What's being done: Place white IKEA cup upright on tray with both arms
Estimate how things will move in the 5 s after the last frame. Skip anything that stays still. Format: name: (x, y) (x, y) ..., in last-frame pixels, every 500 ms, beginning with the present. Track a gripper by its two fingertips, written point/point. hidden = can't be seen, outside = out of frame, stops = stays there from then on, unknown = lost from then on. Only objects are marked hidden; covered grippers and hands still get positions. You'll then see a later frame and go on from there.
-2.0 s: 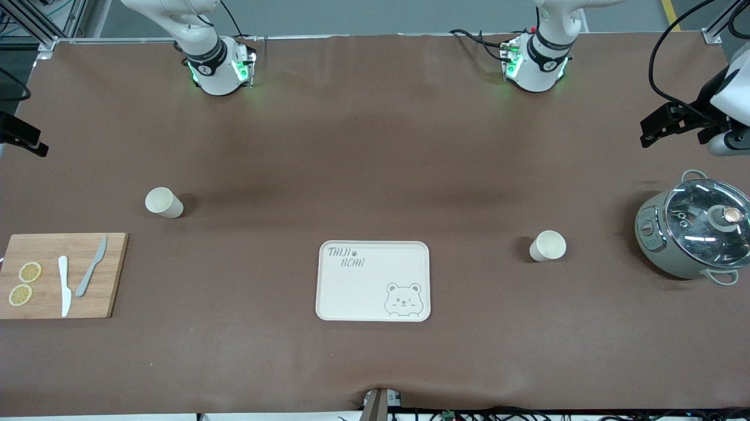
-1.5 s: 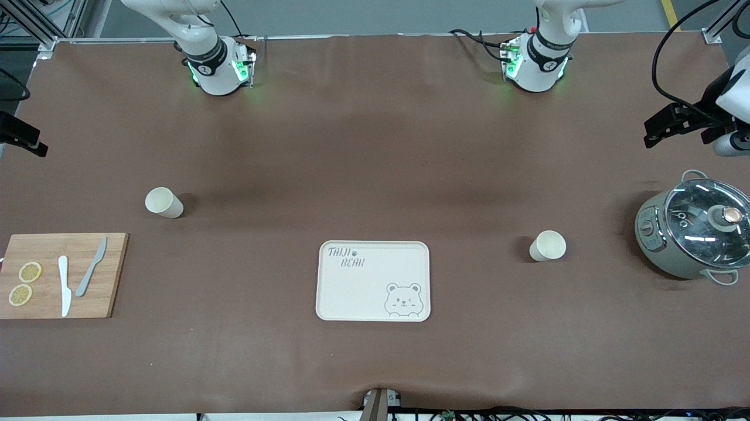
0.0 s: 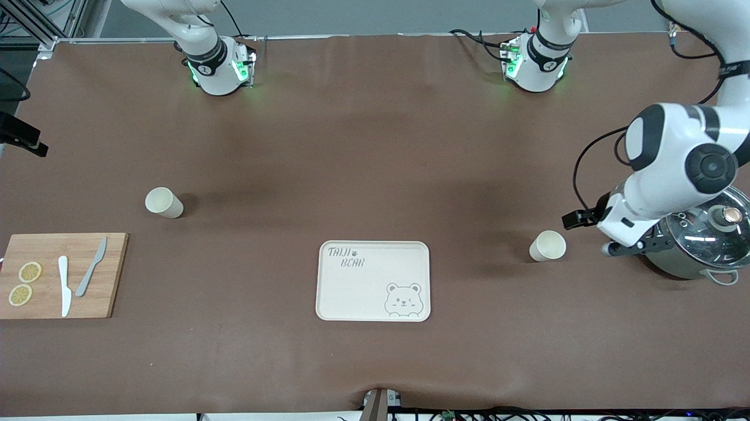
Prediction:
white cup: (547, 246) (547, 246) (547, 246) (548, 248) (530, 254) (490, 259) (447, 266) (422, 266) (415, 266) stops
robot's left gripper: (568, 227)/(604, 222) (549, 239)/(578, 235) (546, 245)/(566, 242) (555, 246)/(556, 246) (554, 251)/(555, 251) (513, 259)/(514, 259) (455, 267)/(456, 267) (428, 268)/(429, 268) (422, 266)/(425, 265) (414, 275)/(437, 268) (469, 277)/(503, 263)
robot's right gripper: outside/(45, 153) outside/(45, 153) outside/(45, 153) outside/(45, 153) outside/(45, 153) outside/(44, 153) outside/(50, 157) (33, 179)/(77, 180) (57, 193)/(93, 197) (102, 213)/(133, 216) (118, 214)/(148, 216)

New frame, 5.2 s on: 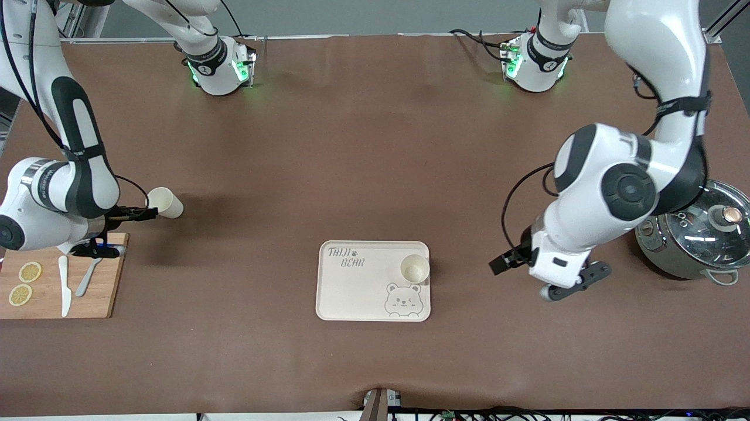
white cup: (164, 202) (164, 202) (164, 202) (160, 210) (177, 227) (225, 245) (274, 258) (321, 270) (333, 267) stops
robot's left gripper: (498, 268)/(532, 252) (583, 237)/(624, 226) (634, 197)/(681, 190) (646, 186)/(694, 178) (656, 161)/(707, 155) (655, 146)/(706, 141) (658, 135)/(710, 130) (649, 139)/(699, 135) (650, 139)/(701, 135) (642, 139)/(693, 136) (642, 139)/(693, 136)
robot's right gripper: (125, 209)/(154, 210) (132, 203)/(157, 203) (146, 198)/(155, 198) (142, 205)/(143, 205) (153, 225)/(154, 225) (213, 244)/(214, 244) (258, 260)/(258, 260) (311, 257)/(311, 258) (327, 256)/(328, 257) (336, 250)/(339, 255) (330, 248)/(340, 263)

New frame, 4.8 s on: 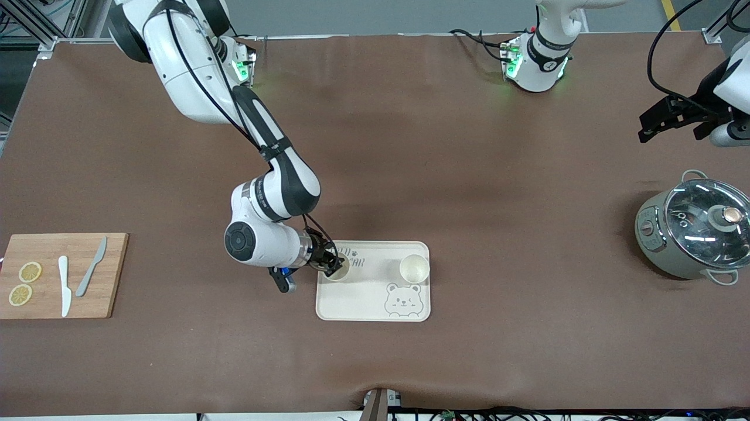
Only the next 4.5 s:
robot's right gripper: (332, 246)/(341, 260) (324, 250)/(337, 270) (287, 257)/(309, 281) (232, 236)/(260, 258) (174, 208)/(206, 225) (115, 194)/(152, 202) (58, 187)/(101, 183) (33, 155)/(80, 151) (16, 146)/(67, 144) (15, 146)/(66, 145)

